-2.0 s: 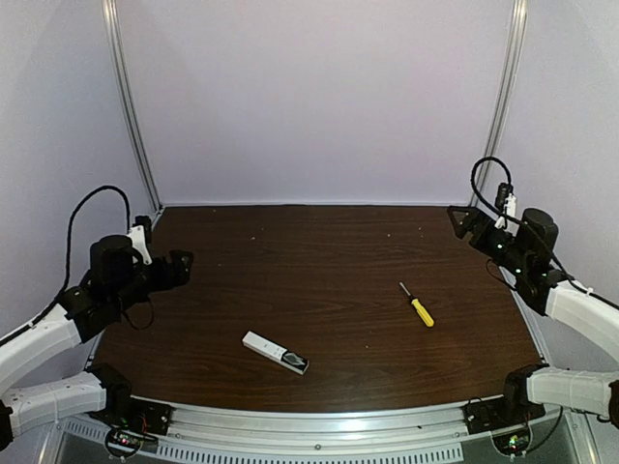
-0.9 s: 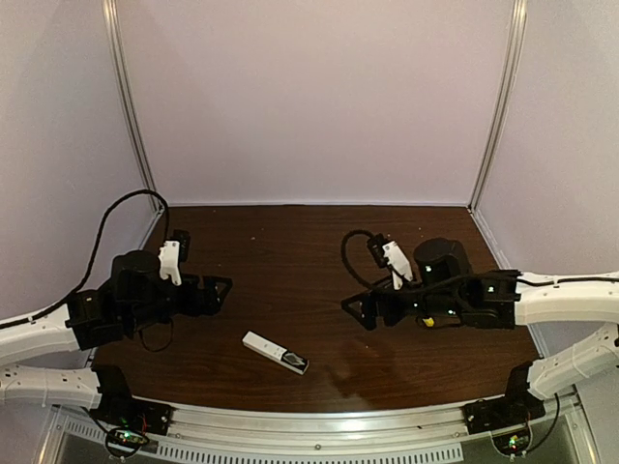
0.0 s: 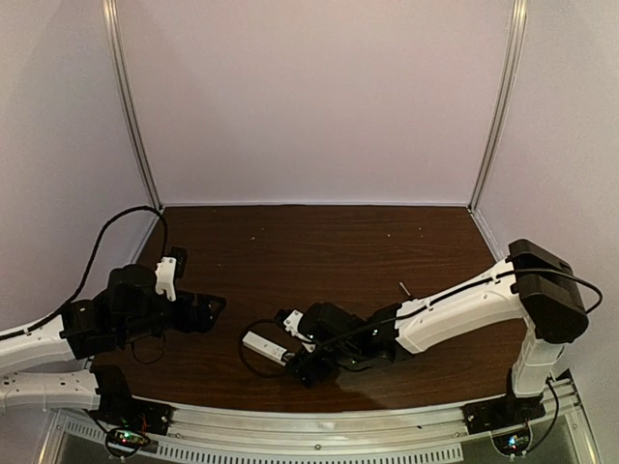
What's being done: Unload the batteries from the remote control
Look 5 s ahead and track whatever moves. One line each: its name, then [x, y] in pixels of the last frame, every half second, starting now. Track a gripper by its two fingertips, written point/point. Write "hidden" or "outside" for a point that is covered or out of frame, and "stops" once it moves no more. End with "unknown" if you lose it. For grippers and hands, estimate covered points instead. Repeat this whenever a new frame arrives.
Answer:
white remote control: [276, 353] [276, 353] [275, 349] [275, 349] [275, 348] [273, 339] [273, 312] [277, 272] [278, 252] [279, 258] [276, 271]
white battery cover: hidden hidden hidden hidden hidden hidden hidden hidden [271, 252] [271, 257] [268, 271]
left gripper: [226, 303]/[222, 298] [218, 311]/[214, 306] [214, 315]/[210, 310] [214, 315]/[210, 310] [214, 315]/[210, 310] [214, 315]/[210, 310] [221, 314]/[210, 307] [238, 314]/[221, 299] [246, 315]/[245, 292] [247, 314]/[253, 290] [269, 322]/[272, 300]
right gripper: [286, 367]/[296, 353] [270, 362]/[282, 344] [264, 352]/[279, 339] [259, 349]/[274, 337] [256, 344]/[272, 335] [254, 333]/[271, 324] [257, 305]/[273, 296] [265, 262]/[279, 256] [267, 232]/[278, 236] [271, 236]/[280, 241] [267, 250]/[277, 254]

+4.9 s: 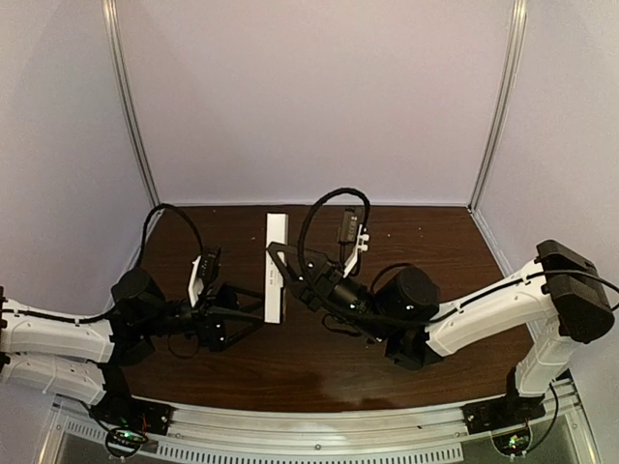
white remote control: [277, 269] [274, 278] [275, 278] [284, 281] [311, 303] [330, 323] [332, 335] [338, 328] [342, 320] [334, 299] [318, 303]
white battery cover: [268, 268] [267, 279] [268, 279] [278, 281] [305, 301] [324, 320] [327, 331] [334, 324] [339, 315] [333, 293] [317, 297]
left gripper: [265, 321]/[270, 298] [279, 324]/[277, 307] [284, 320]/[281, 307] [288, 320]/[284, 309] [307, 341]/[301, 329] [320, 360]/[314, 346] [321, 370]/[315, 352] [314, 361]/[304, 327] [294, 340]/[281, 304] [274, 336]/[266, 297] [271, 341]/[268, 304]
right gripper: [268, 246]/[278, 251] [264, 259]/[274, 262] [272, 264]/[287, 258] [303, 284]/[326, 255] [333, 320]/[345, 278] [337, 333]/[340, 297] [339, 331]/[337, 308] [344, 328]/[342, 310] [352, 325]/[352, 307] [349, 306]/[350, 288] [336, 308]/[339, 292]

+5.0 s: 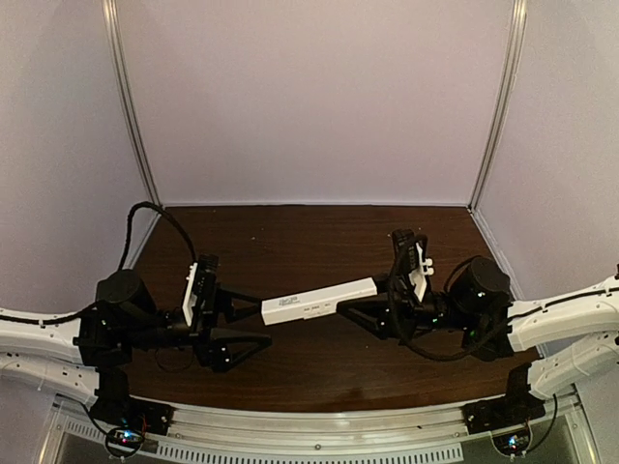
white remote control: [319, 303] [305, 314] [298, 316] [296, 313] [295, 310] [301, 317] [306, 323] [309, 327] [311, 330] stops
white battery cover: [318, 296] [304, 307] [296, 311] [294, 308] [294, 305] [300, 312] [305, 318] [308, 322] [310, 325] stops
left gripper: [271, 341]/[268, 304] [269, 338]/[272, 311] [267, 335]/[271, 312] [266, 331]/[267, 310] [267, 326]/[267, 309] [276, 332]/[275, 315] [281, 338]/[280, 320] [284, 342]/[282, 325] [286, 348]/[284, 331] stops
right gripper: [337, 307]/[339, 291] [322, 320]/[326, 303] [315, 324]/[320, 307] [312, 322]/[318, 304] [311, 316]/[317, 293] [332, 292]/[328, 283] [340, 291]/[341, 296] [334, 308]/[341, 315] [329, 317]/[337, 326] [335, 317]/[343, 326] [341, 318]/[348, 328]

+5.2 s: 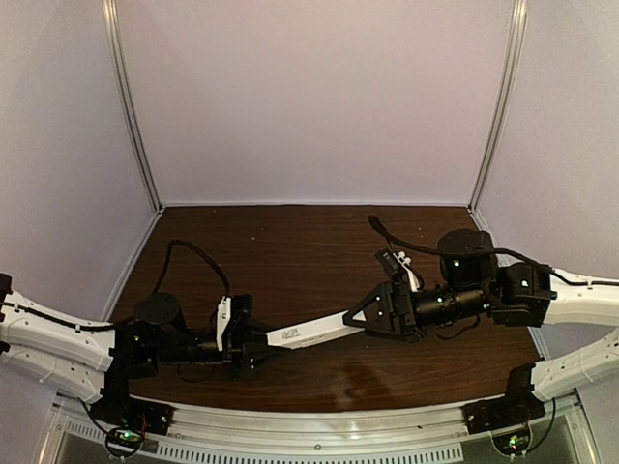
white remote control: [317, 330] [323, 331] [326, 333] [328, 334] [334, 337] [348, 330] [354, 309] [350, 311] stops
white battery cover: [315, 326] [321, 328] [324, 330] [326, 331] [333, 334] [347, 327] [354, 305] [350, 306] stops
left gripper: [291, 349]/[289, 332] [297, 350]/[295, 333] [301, 352]/[299, 335] [302, 354]/[299, 336] [300, 357]/[296, 329] [293, 360]/[289, 314] [297, 357]/[291, 303] [312, 340]/[306, 288] [321, 340]/[319, 296] [329, 333]/[326, 295] [330, 330]/[328, 298]
right gripper: [343, 318]/[350, 328] [344, 320]/[351, 329] [340, 321]/[347, 330] [345, 322]/[352, 331] [355, 325]/[360, 334] [371, 317]/[376, 328] [382, 299]/[387, 313] [379, 299]/[384, 314] stops

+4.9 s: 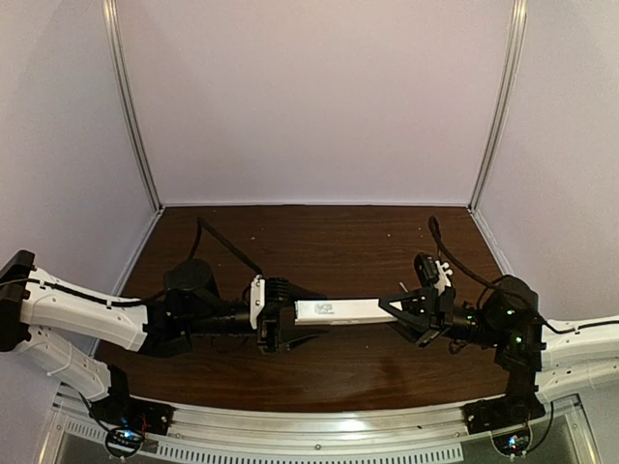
white remote control: [349, 313] [349, 313] [350, 316] [349, 318] [347, 318] [346, 322] stops
white battery cover: [349, 309] [349, 309] [350, 312] [349, 314] [347, 313] [346, 318] stops
left gripper: [330, 331]/[328, 297] [331, 326]/[328, 304] [332, 328]/[329, 307] [333, 330]/[331, 310] [331, 330]/[329, 310] [331, 334]/[329, 315] [332, 336]/[330, 317] stops
right gripper: [378, 303]/[383, 318] [379, 302]/[383, 318] [379, 303]/[384, 321] [385, 296]/[389, 314] [401, 298]/[406, 309] [391, 306]/[395, 315] [387, 307]/[391, 318] [384, 311]/[389, 319] [384, 314]/[389, 321] stops

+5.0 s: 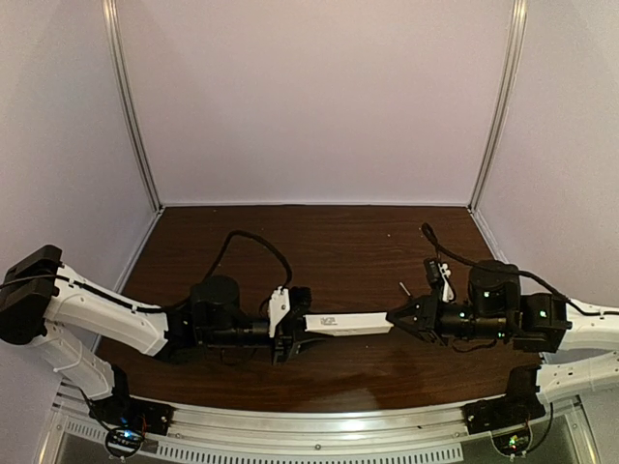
white battery cover: [349, 320] [343, 317] [339, 315] [339, 315] [339, 315] [339, 313] [354, 304] [370, 286] [413, 255] [458, 245] hidden
right gripper: [386, 316]/[390, 321] [381, 308]/[385, 314] [374, 306]/[378, 311] [369, 309]/[372, 313] [363, 310]/[364, 317] [361, 310]/[360, 320] [380, 301]/[383, 306] [395, 284]/[399, 288] [429, 256]/[433, 260] [457, 249]/[460, 253] [438, 269]/[443, 268]

